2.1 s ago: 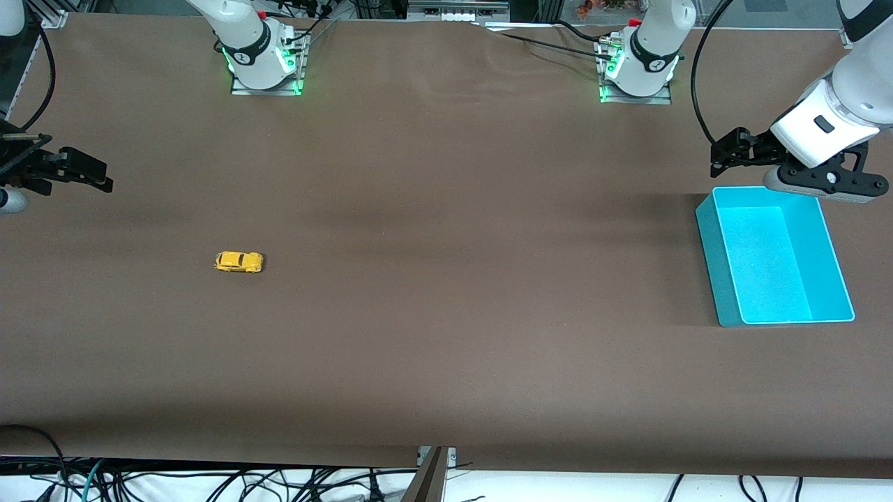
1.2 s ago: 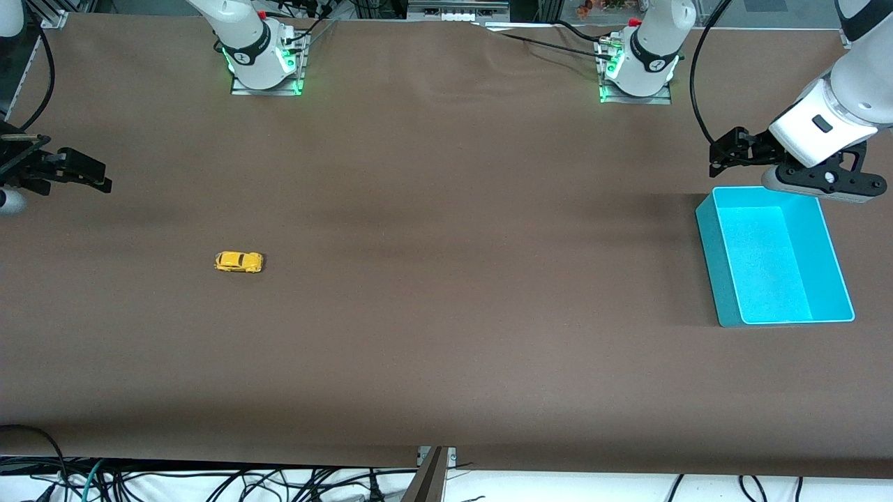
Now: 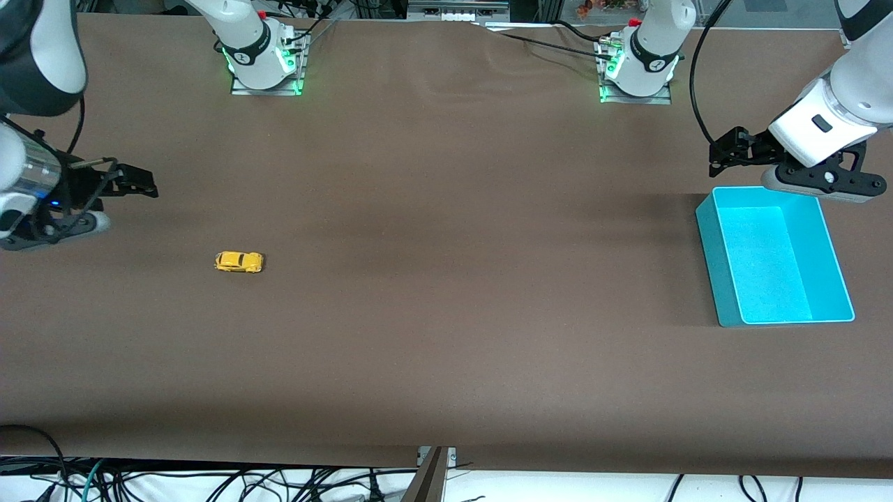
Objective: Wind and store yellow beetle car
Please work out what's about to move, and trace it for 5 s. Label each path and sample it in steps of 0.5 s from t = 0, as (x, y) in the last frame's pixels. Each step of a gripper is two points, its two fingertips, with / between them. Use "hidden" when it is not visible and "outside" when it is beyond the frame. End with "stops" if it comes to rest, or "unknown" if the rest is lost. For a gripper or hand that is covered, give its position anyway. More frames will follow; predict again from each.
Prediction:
robot's right gripper: (103, 205)/(153, 192) (149, 238)/(184, 209) (180, 267)/(202, 233) (201, 282)/(214, 245) (217, 284)/(225, 248) (227, 284)/(232, 249) (230, 278)/(235, 243) (232, 275)/(236, 241) (235, 269)/(237, 252) stops

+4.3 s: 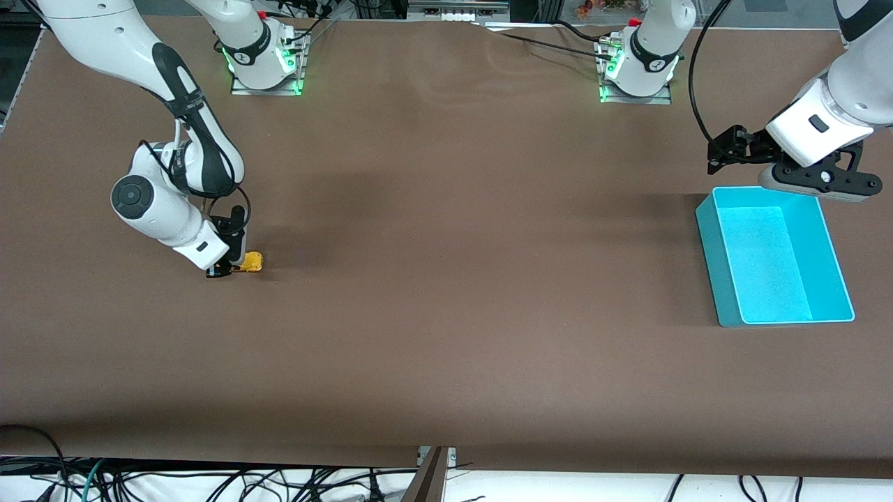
yellow beetle toy car: (239, 261) (233, 261) (228, 261) (218, 261) (201, 261) (191, 261) (213, 261) (315, 257) (442, 251) (495, 248) (526, 246)
robot's left gripper: (711, 169)/(766, 178) (711, 169)/(766, 178) (711, 169)/(766, 178) (711, 169)/(766, 178) (711, 169)/(766, 178) (711, 169)/(766, 178) (711, 169)/(766, 178) (711, 170)/(765, 178) (698, 164)/(752, 174) (652, 162)/(697, 183) (619, 209)/(644, 244)
robot's right gripper: (235, 268)/(237, 253) (235, 268)/(236, 253) (226, 268)/(227, 253) (211, 268)/(212, 253) (196, 268)/(197, 253) (185, 268)/(186, 253) (175, 277)/(178, 253) (156, 293)/(165, 256) (131, 301)/(151, 261) (128, 293)/(163, 258) (150, 259)/(192, 236)

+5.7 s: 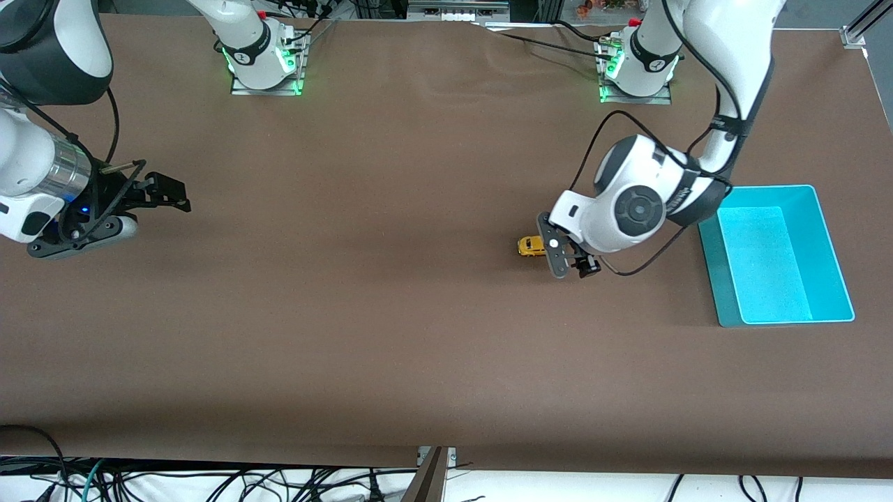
yellow beetle toy car: (541, 245) (541, 245) (541, 245) (565, 245) (622, 242) (706, 243) (750, 247) (761, 252) (755, 259) stops
robot's left gripper: (564, 225)/(575, 263) (545, 227)/(552, 262) (543, 225)/(548, 259) (542, 235)/(543, 251) (590, 232)/(594, 250) (716, 232)/(723, 252) (781, 224)/(787, 243) (766, 239)/(769, 257) (763, 249)/(764, 270) (783, 230)/(787, 269) (792, 197)/(804, 241)
robot's right gripper: (137, 222)/(185, 207) (109, 220)/(161, 208) (54, 205)/(114, 196) (49, 193)/(107, 190) stops

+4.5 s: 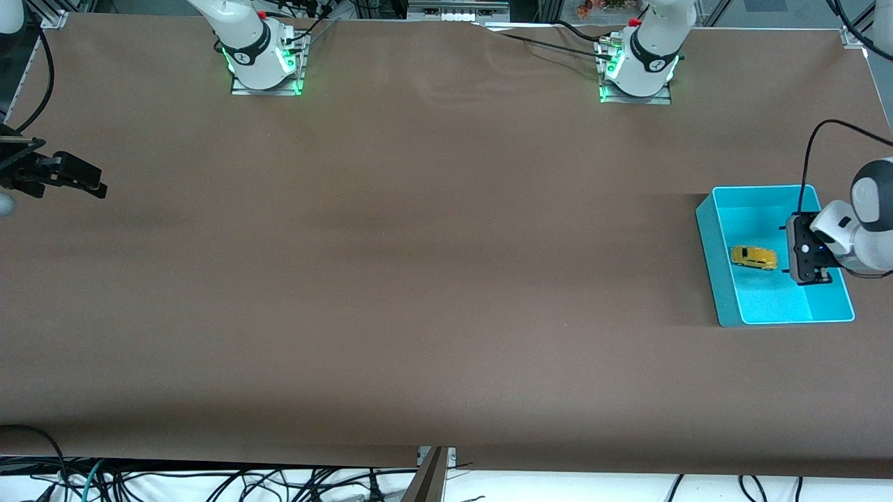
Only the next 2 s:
robot's left gripper: (784, 229)/(788, 268) (791, 196)/(804, 240) (752, 173)/(788, 212) (721, 154)/(775, 175) (730, 174)/(786, 177)

